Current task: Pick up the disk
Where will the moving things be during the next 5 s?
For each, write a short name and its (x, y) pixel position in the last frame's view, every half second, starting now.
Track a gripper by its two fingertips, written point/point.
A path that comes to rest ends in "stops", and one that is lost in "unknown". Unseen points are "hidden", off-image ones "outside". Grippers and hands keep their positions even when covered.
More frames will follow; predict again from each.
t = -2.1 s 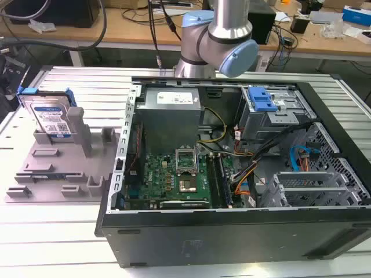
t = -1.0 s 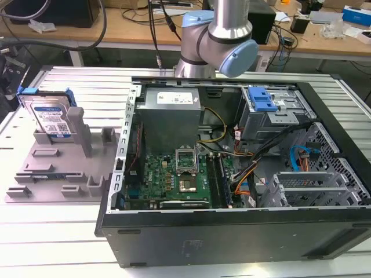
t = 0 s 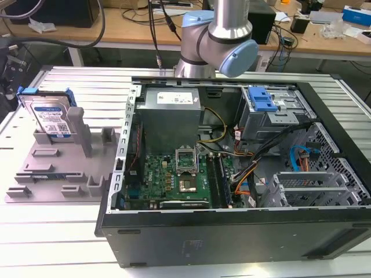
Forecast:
black two-finger gripper: (12, 111)/(16, 107) (12, 111)/(14, 109) (13, 111)/(13, 110) (14, 110)/(11, 112) (16, 110)/(9, 113) (19, 108)/(8, 115) (22, 107)/(7, 116) (25, 105)/(6, 117) (26, 105)/(7, 118) (27, 104)/(9, 118) (27, 104)/(12, 119)

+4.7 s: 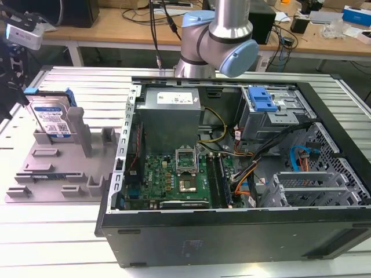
black two-finger gripper: (27, 104)/(10, 118) (27, 104)/(12, 119) (26, 104)/(14, 119) (26, 104)/(16, 119) (27, 103)/(18, 118) (28, 102)/(19, 116) (28, 99)/(19, 113) (28, 96)/(19, 109) (30, 91)/(21, 104) (32, 86)/(23, 99) (34, 82)/(25, 94)

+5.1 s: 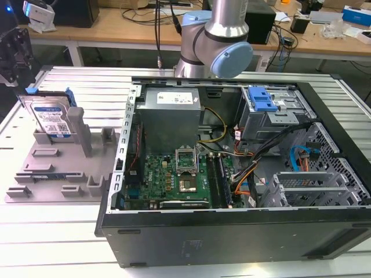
black two-finger gripper: (34, 82)/(25, 94) (34, 82)/(25, 94) (35, 82)/(26, 94) (35, 83)/(27, 96) (36, 84)/(28, 97) (37, 86)/(29, 98) (38, 87)/(30, 100) (39, 89)/(30, 101) (39, 90)/(31, 103) stops

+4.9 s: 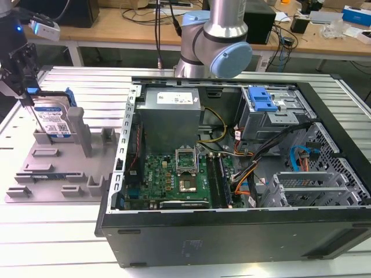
hard disk in blue caddy: (52, 116) (52, 116) (52, 116) (52, 116) (52, 116) (52, 116) (52, 116) (52, 115) (52, 115) (48, 106) (42, 91)
black two-finger gripper: (40, 93)/(32, 105) (40, 94)/(32, 106) (40, 95)/(33, 107) (40, 96)/(33, 108) (40, 97)/(34, 109) (40, 98)/(34, 108) (39, 99)/(34, 108) (38, 100)/(34, 108) (37, 101)/(34, 107) (31, 91)/(28, 97) (21, 73)/(18, 79)

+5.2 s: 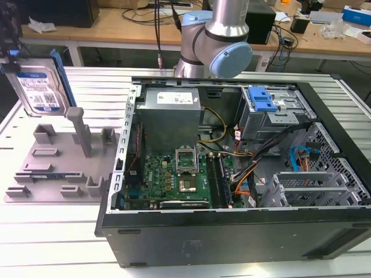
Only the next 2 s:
hard disk in blue caddy: (40, 86) (35, 71) (28, 55) (21, 39) (21, 38)
black two-finger gripper: (17, 66)/(15, 72) (9, 49)/(6, 56) (5, 40)/(2, 47) outside outside

